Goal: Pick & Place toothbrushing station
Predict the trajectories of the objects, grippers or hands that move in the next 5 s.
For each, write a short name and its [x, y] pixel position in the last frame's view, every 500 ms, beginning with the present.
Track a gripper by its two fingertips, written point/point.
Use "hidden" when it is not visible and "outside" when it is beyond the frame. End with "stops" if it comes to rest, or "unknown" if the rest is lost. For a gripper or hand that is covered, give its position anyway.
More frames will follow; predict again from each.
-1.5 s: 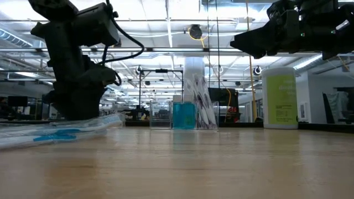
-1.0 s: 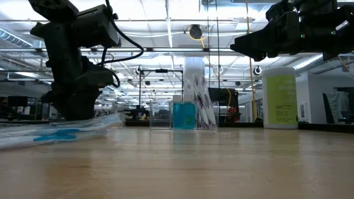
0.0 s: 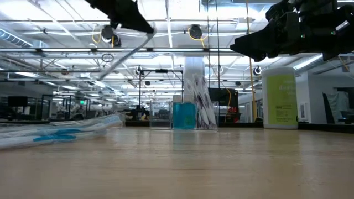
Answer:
wrapped blue and white toothbrush: [128, 55] [140, 67] [152, 79] [164, 91] [164, 95] [163, 98] [163, 101] [166, 101] stops
robot's left gripper: [154, 31]/[154, 31] [158, 14]/[158, 14] [168, 44]/[168, 44] [171, 64]/[171, 64] [172, 72]/[172, 72] [172, 74]/[172, 74] [170, 73]/[172, 70] [169, 52]/[171, 45] [154, 43]/[155, 33] [110, 104]/[116, 96] [98, 128]/[104, 125]

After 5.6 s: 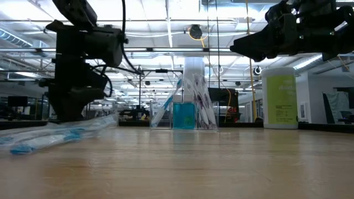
wrapped blue and white toothbrush: [69, 127] [72, 128] [75, 129] [75, 128] [73, 128] [70, 127] [119, 105] [151, 85] [158, 67] [164, 55] [162, 68]
robot's left gripper: [59, 124]/[67, 129] [41, 126]/[55, 130] [103, 128]/[115, 123] [92, 130]/[105, 127] [89, 142]/[100, 141] [98, 138]/[98, 138] [143, 114]/[144, 114] [185, 67]/[186, 67] [183, 45]/[183, 45] [168, 35]/[168, 34] [161, 43]/[161, 43]

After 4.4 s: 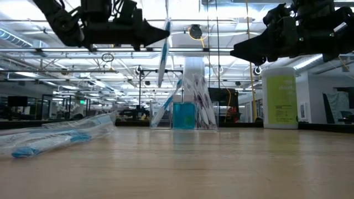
wrapped blue and white toothbrush: [164, 53] [162, 65] [160, 77] [159, 88] [159, 93] [159, 98] [159, 96] [161, 92] [161, 96] stops
robot's left gripper: [170, 32]/[170, 32] [161, 42]/[161, 42] [163, 55]/[163, 55] [165, 69]/[165, 69] [165, 79]/[165, 79] [165, 81]/[166, 81] [164, 80]/[166, 78] [164, 74]/[166, 72] [164, 83]/[166, 81] [164, 86]/[166, 84] [168, 74]/[169, 72]

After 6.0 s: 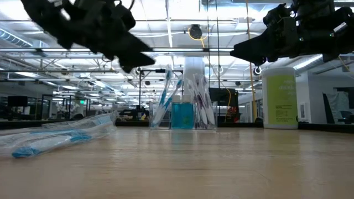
wrapped blue and white toothbrush: [55, 133] [55, 133] [54, 133] [57, 125] [91, 90] [125, 54] [156, 31] [170, 47] [149, 46] [105, 35] [109, 57]
robot's left gripper: [157, 59]/[151, 45] [102, 89]/[102, 76] [93, 134]/[96, 127] [89, 132]/[93, 126] [91, 118]/[92, 118] [140, 29]/[140, 28] [159, 12]/[160, 12] [172, 35]/[172, 35] [154, 32]/[154, 31] [97, 18]/[97, 18] [107, 44]/[107, 44]

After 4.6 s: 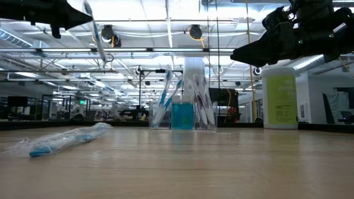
wrapped blue and white toothbrush: [96, 33] [114, 57] [137, 55] [153, 64] [164, 72] [163, 78] [162, 78] [162, 78] [163, 78] [163, 78] [164, 83]
robot's left gripper: [93, 19]/[93, 19] [111, 47]/[111, 47] [134, 40]/[134, 40] [157, 44]/[157, 44] [164, 54]/[164, 53] [164, 59]/[164, 59] [164, 61]/[164, 61] [164, 61]/[164, 61] [164, 60]/[164, 60] [165, 59]/[165, 59] [169, 67]/[169, 67]

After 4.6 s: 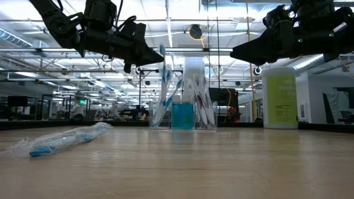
wrapped blue and white toothbrush: [163, 78] [164, 85] [165, 90] [165, 93] [166, 98] [166, 98] [168, 97] stops
wrapped blue and white toothbrush: [65, 140] [65, 140] [65, 140] [65, 140] [65, 140] [65, 140] [65, 140] [65, 140] [65, 140] [67, 140] [76, 138]
robot's left gripper: [165, 59]/[165, 59] [169, 68]/[169, 68] [167, 75]/[167, 75] [167, 77]/[167, 77] [170, 85]/[170, 85] [170, 85]/[170, 84] [169, 86]/[173, 81] [167, 75]/[172, 68] [146, 64]/[142, 49] [100, 105]/[94, 84] [79, 142]/[81, 124]

